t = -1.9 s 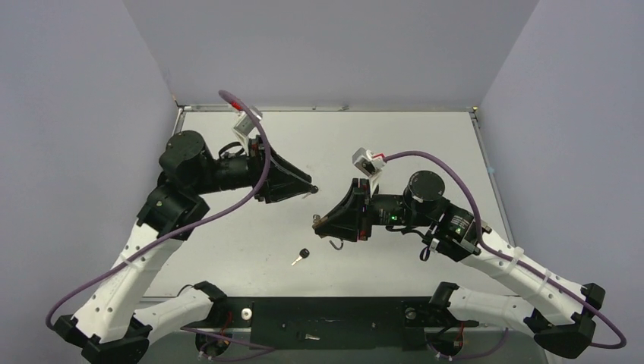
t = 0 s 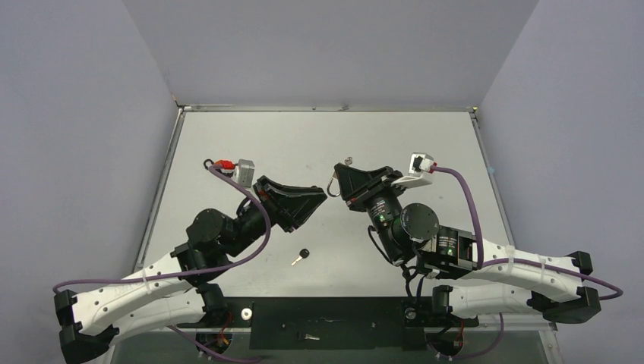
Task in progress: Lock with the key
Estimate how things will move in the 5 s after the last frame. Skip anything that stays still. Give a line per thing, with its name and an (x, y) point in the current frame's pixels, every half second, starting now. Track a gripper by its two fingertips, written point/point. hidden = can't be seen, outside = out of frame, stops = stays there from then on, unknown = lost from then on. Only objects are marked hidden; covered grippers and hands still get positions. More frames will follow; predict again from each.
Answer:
brass padlock: (337, 181) (334, 180) (331, 180) (330, 181) (332, 181) (328, 188) (326, 210) (325, 222) (326, 226) stops
small silver key: (348, 162) (345, 161) (341, 162) (339, 164) (343, 167) (341, 177) (342, 203) (343, 217) (345, 223) stops
robot's left gripper: (323, 191)/(325, 193) (326, 196)/(328, 200) (327, 194)/(330, 199) (329, 193)/(330, 195) (329, 195)/(329, 195) (315, 189)/(315, 189) (313, 213)/(313, 213) (313, 223)/(313, 223) stops
robot's right gripper: (337, 167)/(338, 167) (333, 167)/(335, 167) (330, 169)/(332, 169) (328, 170)/(329, 171) (329, 173)/(331, 173) (354, 163)/(364, 164) (348, 179)/(352, 171) (339, 225)/(341, 197) (329, 239)/(329, 217) (333, 242)/(333, 216) (328, 244)/(328, 222)

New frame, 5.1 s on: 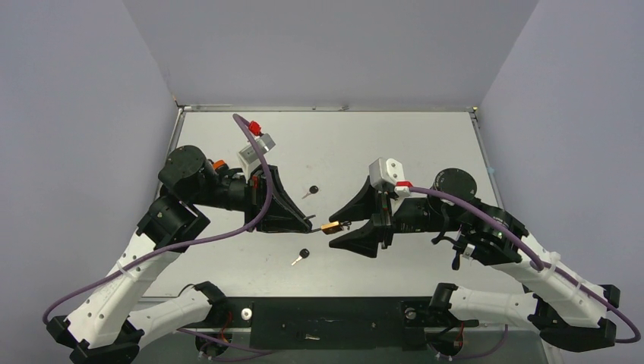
brass padlock: (326, 227) (326, 226) (331, 217) (336, 212) (337, 212) (339, 211) (341, 210) (342, 210) (343, 209) (345, 206) (341, 202)
robot's left gripper: (311, 226)/(311, 226) (312, 225)/(312, 225) (315, 218)/(315, 220) (295, 169)/(300, 188) (331, 200)/(326, 222) (331, 205)/(328, 226) (334, 212)/(332, 224) (329, 213)/(328, 216) (331, 211)/(331, 211) (338, 210)/(338, 210) (336, 204)/(336, 204)
robot's right gripper: (328, 241)/(328, 224) (328, 237)/(328, 228) (330, 231)/(330, 228) (339, 221)/(340, 219) (333, 219)/(334, 217) (338, 217)/(338, 215) (340, 215)/(340, 213) (341, 212)/(341, 210) (341, 211)/(342, 210) (340, 210)/(340, 208) (332, 206)/(332, 204)

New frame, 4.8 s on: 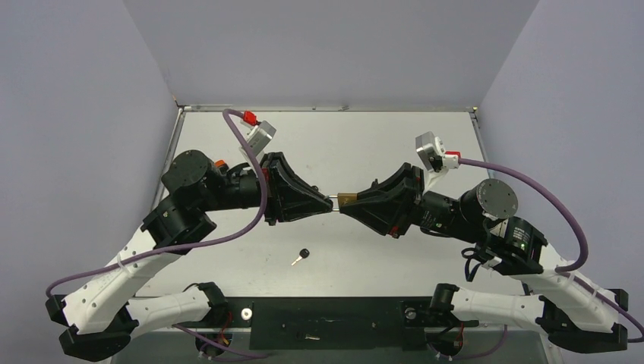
brass padlock: (343, 202) (337, 200) (331, 196) (328, 191) (328, 188) (332, 185) (340, 178) (334, 170) (325, 175) (316, 180) (316, 175)
robot's left gripper: (337, 206)/(337, 206) (336, 207)/(336, 207) (329, 200)/(329, 200) (324, 189)/(324, 190) (323, 187)/(324, 188) (329, 184)/(330, 185) (341, 183)/(342, 183) (335, 173)/(336, 173) (313, 177)/(314, 177) (305, 170)/(305, 170) (304, 165)/(304, 165)
robot's right gripper: (335, 207)/(336, 205) (328, 206)/(329, 204) (323, 202)/(324, 199) (320, 197)/(322, 195) (320, 196)/(322, 195) (323, 192)/(325, 190) (327, 184)/(329, 183) (322, 173)/(324, 172) (324, 189)/(340, 175) (330, 179)/(329, 170) (330, 184)/(329, 180)

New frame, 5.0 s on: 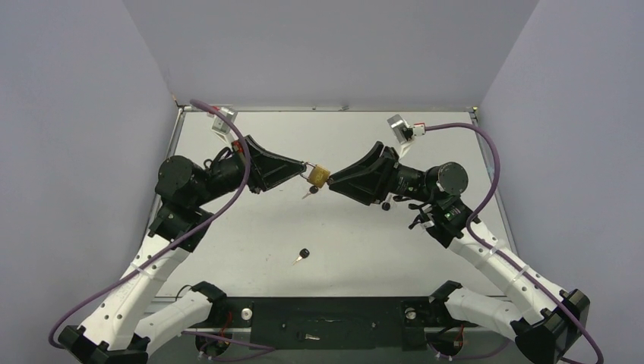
brass padlock: (316, 175) (316, 174) (320, 188) (328, 218) (334, 239) stops
small silver key: (330, 182) (330, 182) (340, 198) hidden hidden (357, 233) stops
orange padlock: (217, 166) (217, 166) (217, 166) (217, 166) (217, 166) (217, 166) (217, 166) (225, 167) (255, 197) (282, 213) (297, 195)
bunch of black-headed keys: hidden hidden hidden (232, 176) hidden (232, 176) (232, 176) (235, 178) (267, 204) (296, 219) (313, 203)
robot's left gripper: (304, 165)/(304, 165) (305, 164)/(305, 164) (295, 147)/(295, 147) (325, 233)/(325, 233) (312, 216)/(318, 213) (208, 167)/(215, 159) (210, 168)/(217, 159) (216, 167)/(222, 160) (253, 192)/(253, 192) (271, 205)/(271, 205) (285, 179)/(285, 179)
robot's right gripper: (330, 184)/(329, 180) (328, 183)/(328, 183) (347, 193)/(347, 193) (356, 225)/(356, 225) (344, 222)/(360, 222) (278, 183)/(296, 179) (290, 190)/(307, 186) (292, 183)/(308, 181) (295, 198)/(311, 195) (291, 204)/(307, 200) (289, 199)/(306, 187)

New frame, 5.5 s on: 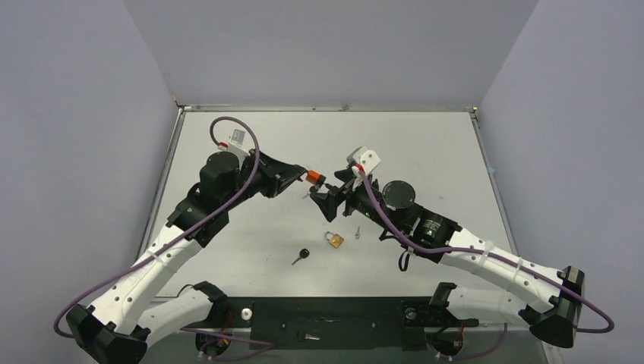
orange padlock: (312, 177) (320, 178) (329, 182) (338, 186) (344, 195) (334, 220) (329, 225) (328, 223) (331, 222) (334, 221) (334, 210)
bunch of black-headed keys: (329, 188) (338, 189) hidden hidden hidden (364, 243) (356, 244) (355, 242) (360, 243) (368, 244) hidden
robot's left gripper: (304, 169)/(304, 169) (314, 169)/(314, 169) (317, 171)/(317, 171) (321, 169)/(325, 166) (312, 188)/(314, 196) (306, 200)/(307, 212) (308, 210)/(308, 219) (312, 216)/(312, 217) (316, 218)/(316, 218) (326, 219)/(326, 219) (328, 212)/(328, 212)
robot's right gripper: (312, 193)/(332, 176) (318, 192)/(334, 178) (322, 184)/(330, 177) (325, 184)/(329, 180) (345, 201)/(348, 197) (335, 230)/(334, 225) (331, 231)/(330, 227) (330, 230)/(330, 226) (329, 230)/(329, 225) (331, 224)/(332, 219) (328, 211)/(329, 206)

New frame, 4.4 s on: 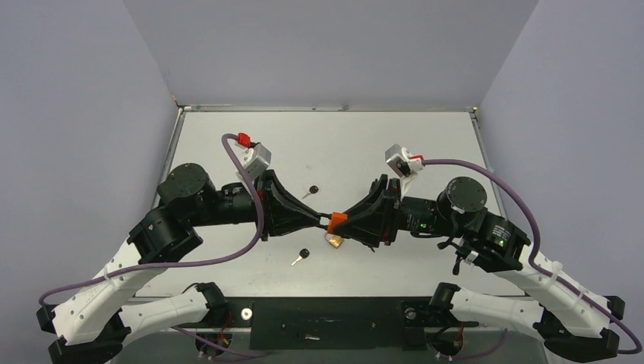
orange padlock: (334, 222) (334, 213) (333, 198) (327, 189) (313, 174) (315, 180) (315, 182) (305, 171) (295, 160) (306, 191) (320, 209)
bunch of black-headed keys: (368, 244) hidden hidden hidden (340, 176) (340, 181) (340, 190) (351, 191) (362, 190) (344, 196) (344, 208)
robot's left gripper: (325, 220)/(325, 220) (329, 216)/(329, 216) (332, 197)/(332, 197) (319, 191)/(319, 191) (299, 171)/(299, 171) (302, 178)/(302, 178) (301, 177)/(301, 177) (299, 175)/(299, 175) (282, 153)/(282, 153) (294, 202)/(294, 202) (313, 206)/(314, 206)
robot's right gripper: (331, 225)/(332, 221) (329, 214)/(330, 209) (327, 197)/(329, 192) (316, 198)/(322, 187) (340, 196)/(341, 180) (336, 186)/(335, 173) (336, 184)/(335, 178) (333, 187)/(333, 187) (355, 182)/(355, 182) (332, 191)/(332, 191) (340, 201)/(340, 201)

